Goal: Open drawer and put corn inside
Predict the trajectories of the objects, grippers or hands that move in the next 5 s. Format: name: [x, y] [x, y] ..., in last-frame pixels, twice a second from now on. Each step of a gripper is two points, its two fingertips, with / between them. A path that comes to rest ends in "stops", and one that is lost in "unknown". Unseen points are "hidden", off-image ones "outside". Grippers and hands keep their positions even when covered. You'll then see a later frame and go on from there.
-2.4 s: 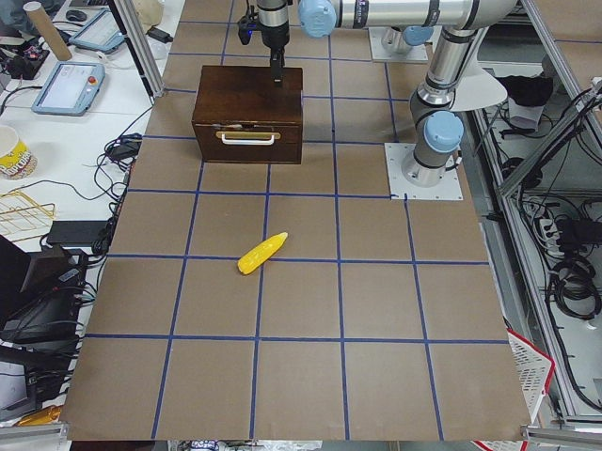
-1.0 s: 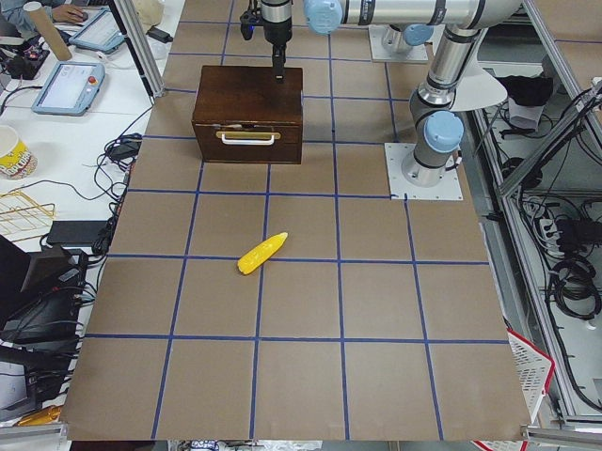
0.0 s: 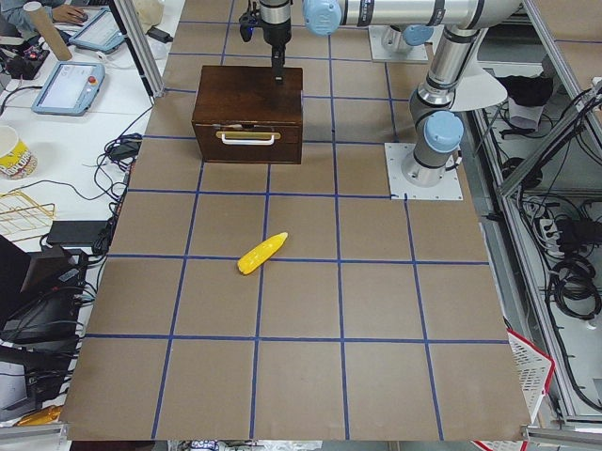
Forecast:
robot's left gripper: [280, 85]/[282, 66] [277, 92]/[278, 72] [269, 106]/[268, 84] [248, 125]/[249, 100] [236, 148]/[239, 123] [237, 163]/[241, 137] [240, 165]/[243, 139] [242, 166]/[243, 140] stops

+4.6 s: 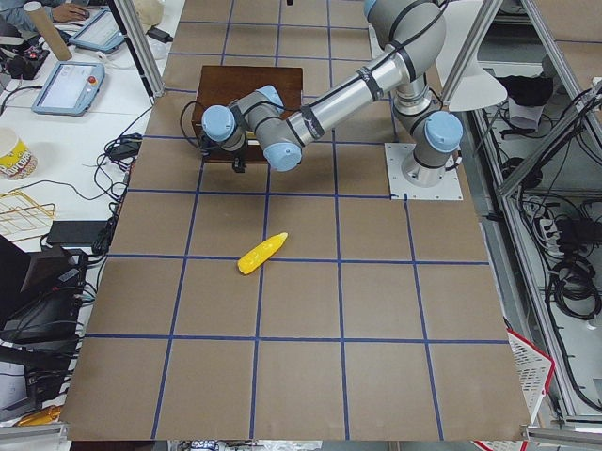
wooden drawer with white handle: [247, 138] [247, 138] [247, 138] [247, 139] [247, 141] [247, 144] [246, 147] [245, 153] stops
robot's left gripper: [244, 166]/[245, 140] [246, 167]/[246, 142] [245, 169]/[246, 143] [244, 172]/[245, 146] [243, 176]/[244, 151] [241, 182]/[243, 156] [240, 188]/[243, 162] [238, 198]/[242, 171] [237, 201]/[240, 175] [237, 209]/[239, 182] [232, 207]/[232, 180]

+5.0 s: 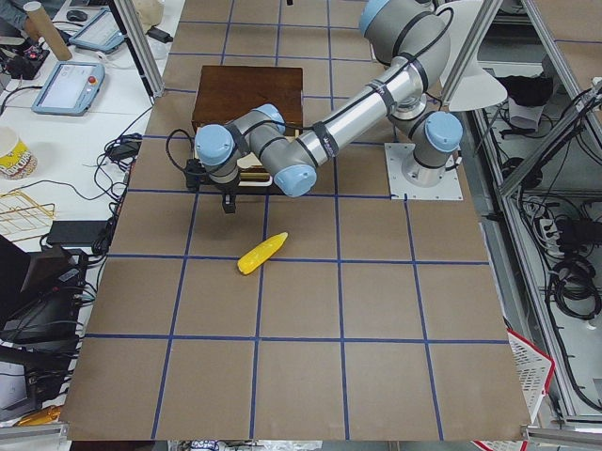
yellow corn cob: [262, 253] [262, 253] [262, 253] [262, 253] [261, 253] [261, 254] [254, 236] [238, 191] [235, 168] [236, 153] [238, 142]
robot's left gripper: [233, 208]/[232, 180] [244, 225]/[236, 198] [265, 244]/[254, 219] [268, 257]/[256, 234] [268, 261]/[256, 240] [267, 260]/[262, 250] [259, 254]/[254, 243] [238, 202]/[236, 193] [231, 149]/[231, 142] [237, 138]/[238, 132] [239, 148]/[240, 142]

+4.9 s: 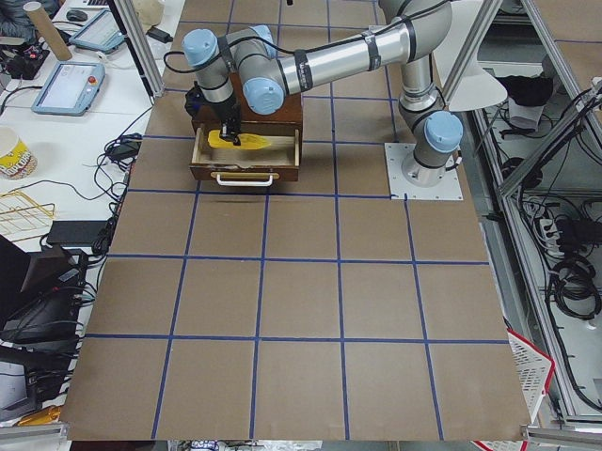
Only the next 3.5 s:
yellow corn cob: [238, 141] [240, 147] [242, 153] stops
robot's left gripper: [238, 146]/[240, 140] [239, 151]/[241, 145] [237, 154]/[240, 141] [233, 151]/[239, 128] [236, 127]/[241, 106] [243, 97]/[248, 78] [261, 88]/[264, 69] [276, 89]/[279, 70]

